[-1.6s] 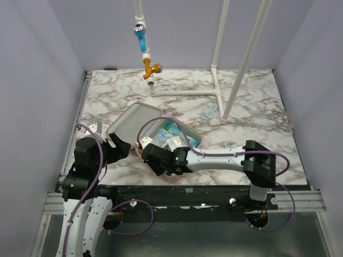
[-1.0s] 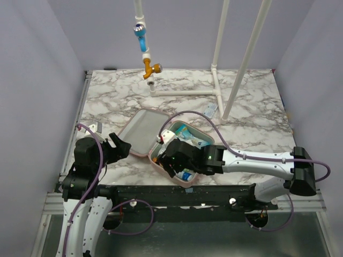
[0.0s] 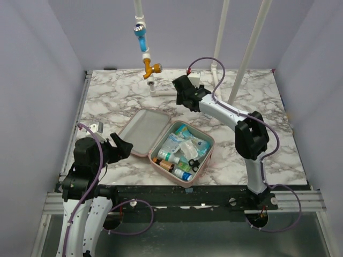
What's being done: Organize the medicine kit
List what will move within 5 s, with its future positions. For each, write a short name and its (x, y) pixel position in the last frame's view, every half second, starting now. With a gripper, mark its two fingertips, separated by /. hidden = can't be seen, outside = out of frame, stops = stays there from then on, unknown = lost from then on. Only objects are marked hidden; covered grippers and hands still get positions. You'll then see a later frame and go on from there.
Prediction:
clear plastic bag of wipe sachets: (210, 111) (210, 111) (209, 111) (207, 112) (205, 112) (197, 121) (188, 137) (178, 153) (160, 162) (153, 164) (152, 164)
robot's left gripper: (118, 148)/(131, 144) (119, 147)/(133, 144) (120, 147)/(133, 144) (120, 147)/(134, 145) (120, 147)/(134, 145) (120, 148)/(135, 145) (128, 148)/(141, 145) (140, 154)/(148, 149) (147, 164)/(152, 154) (150, 165)/(153, 156) (151, 161)/(152, 159)
robot's right gripper: (183, 100)/(197, 102) (195, 105)/(207, 106) (200, 106)/(211, 107) (205, 107)/(205, 107) (206, 109)/(206, 109) (199, 96)/(199, 96) (185, 114)/(185, 114) (174, 145)/(174, 145) (165, 162)/(165, 162) (155, 166)/(155, 166) (152, 167)/(152, 167)

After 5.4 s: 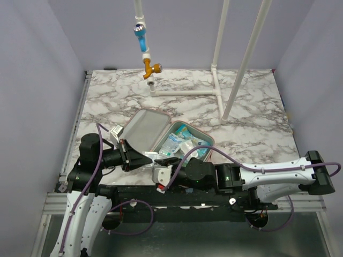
pink medicine kit case: (167, 146) (167, 146) (167, 146) (165, 147) (163, 149) (166, 153) (172, 141) stops
clear plastic bag of wipe sachets: (152, 161) (153, 159) (143, 155) (142, 157) (143, 159) (144, 159) (145, 160) (143, 159) (134, 155) (128, 154) (126, 155)
robot's left gripper: (152, 160)/(152, 160) (149, 158)/(149, 158) (139, 153)/(139, 153) (140, 157)/(140, 157) (140, 158)/(141, 158) (141, 157)/(141, 157) (140, 158)/(141, 158) (141, 158)/(141, 158) (132, 154)/(132, 154) (124, 154)/(124, 154) (124, 155)/(124, 155)
robot's right gripper: (153, 171)/(154, 161) (168, 155)/(182, 139) (191, 149)/(208, 147) (196, 159)/(211, 159) (203, 158)/(207, 158) (211, 145)/(211, 145) (212, 128)/(212, 128) (206, 112)/(215, 108) (190, 129)/(200, 126) (169, 159)/(178, 158) (159, 165)/(169, 168)

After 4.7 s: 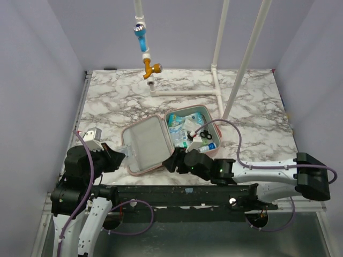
clear plastic bag of wipe sachets: (126, 154) (126, 155) (126, 157) (126, 157) (126, 154) (127, 153) (129, 155) (131, 155) (138, 153) (145, 151) (147, 150)
robot's left gripper: (123, 154)/(124, 154) (124, 156)/(124, 156) (124, 157)/(125, 157) (125, 158)/(125, 158) (121, 154)/(121, 154) (122, 153)/(123, 153) (125, 155)/(125, 155) (126, 155)/(126, 155) (132, 154)/(132, 154) (140, 155)/(142, 153) (142, 155)/(146, 151)
robot's right gripper: (163, 163)/(173, 162) (157, 165)/(166, 169) (150, 160)/(156, 166) (153, 161)/(153, 162) (161, 163)/(161, 163) (161, 160)/(161, 160) (161, 162)/(161, 163) (160, 161)/(160, 162) stops

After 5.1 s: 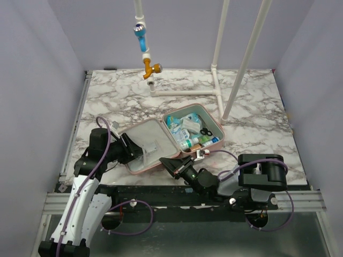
pink medicine kit case: (171, 138) (170, 138) (170, 138) (170, 138) (170, 138) (170, 137) (170, 137) (169, 137) (167, 138) (162, 140) (158, 140)
clear plastic bag of wipe sachets: (147, 150) (146, 150) (145, 149) (148, 146) (149, 144) (149, 143) (149, 141) (148, 141) (147, 141) (143, 141) (137, 140)
robot's left gripper: (140, 154)/(145, 151) (131, 159)/(138, 156) (131, 159)/(132, 159) (138, 153)/(138, 153) (143, 148)/(143, 148) (130, 155)/(137, 153) (122, 163)/(131, 159) (124, 164)/(133, 157) (127, 156)/(129, 154) (124, 153)/(125, 152) (120, 147)/(121, 147)
robot's right gripper: (159, 160)/(159, 160) (159, 160)/(159, 160) (159, 159)/(159, 160) (159, 160)/(159, 160) (159, 160)/(159, 160) (159, 159)/(159, 159) (160, 158)/(160, 158) (160, 157)/(160, 158) (159, 159)/(159, 159) (156, 169)/(156, 172) (152, 170)/(156, 170)

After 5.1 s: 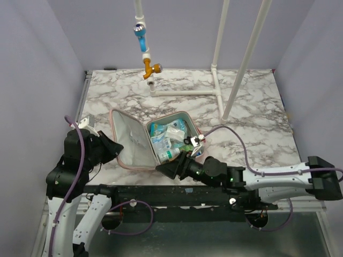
pink medicine kit case: (157, 140) (162, 137) (166, 136) (171, 136) (167, 137) (164, 139) stops
clear plastic bag of wipe sachets: (136, 139) (140, 129) (145, 125) (153, 122) hidden hidden hidden hidden hidden hidden hidden
robot's left gripper: (120, 146)/(121, 145) (126, 132)/(127, 132) (133, 128)/(134, 128) (147, 126)/(149, 126) (160, 128)/(164, 129) (162, 133)/(166, 134) (162, 134)/(167, 135) (161, 136)/(169, 136) (160, 138)/(167, 139) (149, 148)/(157, 149) (133, 141)/(145, 139)
robot's right gripper: (156, 166)/(163, 165) (191, 135)/(201, 136) (207, 130)/(212, 131) (202, 136)/(202, 136) (193, 140)/(193, 140) (188, 142)/(188, 142) (179, 134)/(179, 134) (168, 138)/(168, 138) (168, 138)/(168, 138) (181, 138)/(181, 138) (195, 141)/(195, 141)

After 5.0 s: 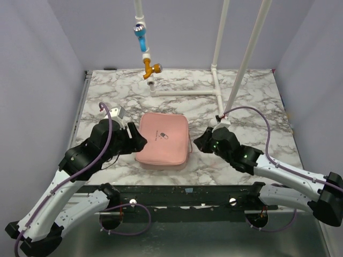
pink medicine kit case: (163, 141) (163, 141) (163, 141) (163, 140) (163, 140) (165, 139) (169, 137) (171, 135) stops
robot's left gripper: (134, 141)/(146, 140) (127, 139)/(138, 134) (125, 144)/(131, 139) (136, 151)/(137, 150) (145, 161)/(146, 160) (163, 169)/(164, 168) (185, 157)/(186, 156) (170, 139)/(178, 138) (140, 135)/(153, 130) (137, 133)/(150, 128) (142, 137)/(154, 133)
robot's right gripper: (194, 141)/(195, 141) (190, 152)/(191, 152) (194, 157)/(194, 157) (189, 145)/(189, 145) (186, 131)/(186, 131) (178, 115)/(178, 115) (195, 122)/(200, 122) (202, 151)/(208, 151) (199, 145)/(208, 147) (190, 136)/(199, 140) (187, 139)/(195, 142)

